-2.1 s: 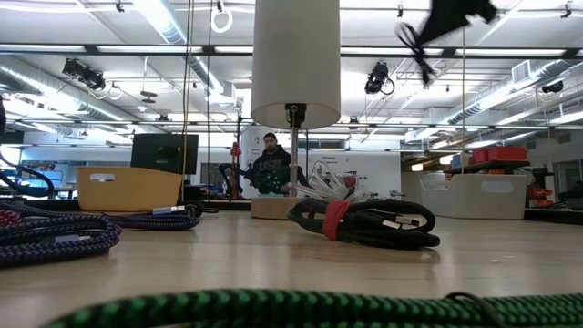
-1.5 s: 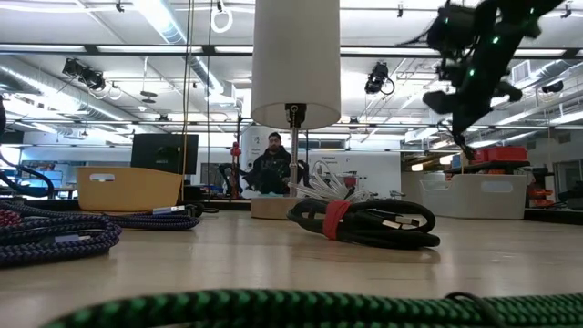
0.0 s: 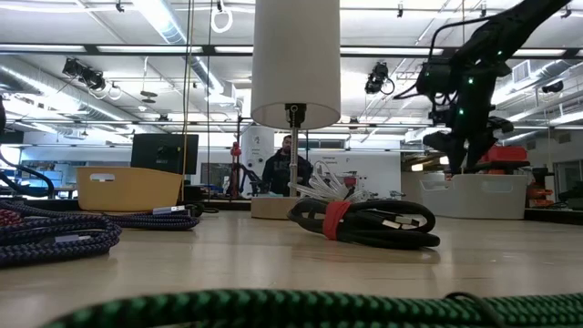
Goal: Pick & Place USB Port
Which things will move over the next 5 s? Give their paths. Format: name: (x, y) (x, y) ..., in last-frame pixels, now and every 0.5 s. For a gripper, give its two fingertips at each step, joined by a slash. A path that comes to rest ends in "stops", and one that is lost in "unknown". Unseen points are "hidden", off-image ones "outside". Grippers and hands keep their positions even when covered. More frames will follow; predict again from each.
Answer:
coiled black cable bundle: hidden hidden hidden hidden hidden hidden hidden hidden (519, 77) (363, 5) (315, 2)
robot's right gripper: (454, 171)/(470, 167) (421, 112)/(428, 125) (461, 38)/(459, 68) (580, 20)/(572, 63) outside outside outside outside (517, 93)/(516, 94) outside outside

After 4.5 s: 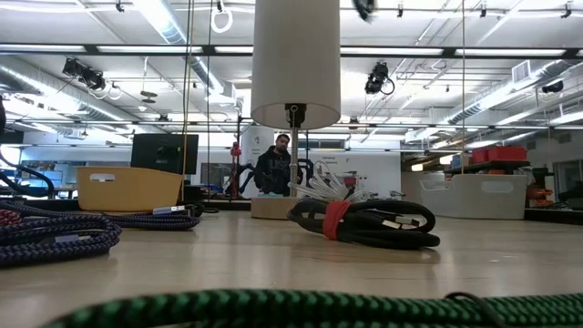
coiled black cable bundle: (363, 5) (315, 2) hidden (235, 21) (178, 45) (146, 87) (146, 126) (146, 158) hidden hidden hidden
robot's left gripper: outside outside outside outside (169, 47)/(169, 47) (144, 97)/(145, 97) (146, 132)/(147, 132) (146, 160)/(147, 161) (136, 176)/(137, 177) (130, 175)/(139, 180) (155, 152)/(163, 155)

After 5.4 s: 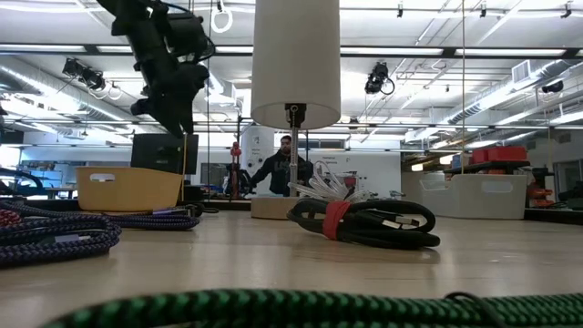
short black USB cable: (189, 210) (189, 210) (189, 210) (190, 210) (177, 193) (231, 29) (231, 7) (247, 3) (261, 2) (289, 12) (387, 51)
robot's left gripper: (181, 137)/(189, 132) (176, 157)/(187, 153) (189, 194)/(203, 190) (183, 222)/(192, 222) (186, 197)/(186, 197) (249, 9)/(249, 9) outside outside outside outside outside
robot's right gripper: outside outside outside outside outside outside outside outside outside outside (397, 53)/(397, 53)

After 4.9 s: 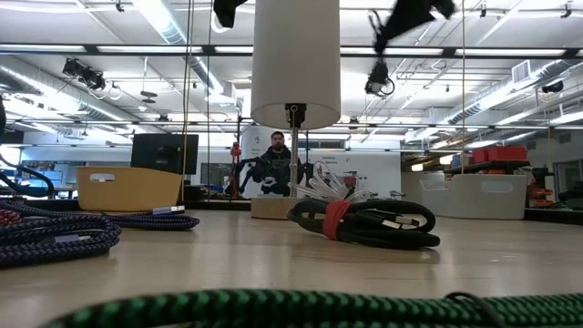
short black USB cable: (379, 38) (418, 103) (450, 158) (451, 167) (445, 178) (435, 189) stops
robot's right gripper: (380, 41)/(380, 41) (422, 93)/(422, 93) (453, 152)/(453, 152) (456, 159)/(456, 159) (451, 161)/(461, 159) (446, 161)/(458, 160) (397, 135)/(404, 145) (433, 123)/(436, 140) (509, 36)/(500, 78) outside outside

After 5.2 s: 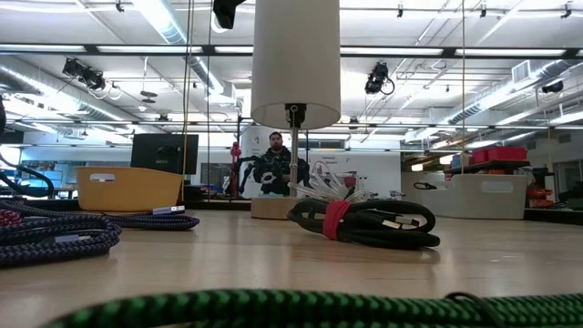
small looped black cable: hidden hidden hidden (479, 102) (475, 118) (472, 141) (473, 159) (475, 179) (465, 186) stops
robot's right gripper: outside outside outside (480, 93)/(480, 93) (457, 119)/(457, 119) (465, 132)/(465, 132) (468, 157)/(468, 157) (468, 172)/(472, 171) (463, 175)/(475, 169) (434, 155)/(444, 155) (437, 121)/(443, 133)

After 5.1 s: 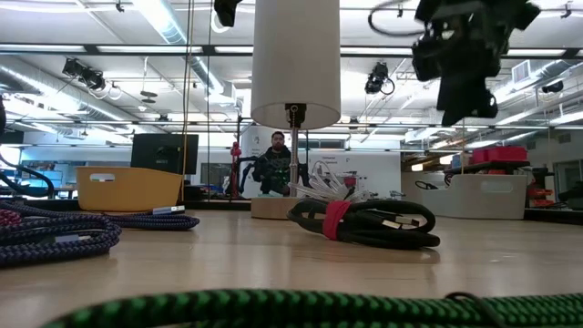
black cable with red strap: (363, 223) (363, 223) (363, 223) (363, 223) (363, 223) (370, 225) (383, 153) (429, 87) (461, 96) (471, 132) (481, 168)
robot's right gripper: (441, 112)/(446, 126) (437, 69)/(438, 97) (394, 160)/(401, 182) (364, 170)/(372, 189) (357, 201)/(366, 217) (374, 221)/(376, 223) (376, 150)/(376, 151) (425, 60)/(425, 60) (457, 86)/(457, 86) (470, 134)/(470, 134) (482, 162)/(482, 162)

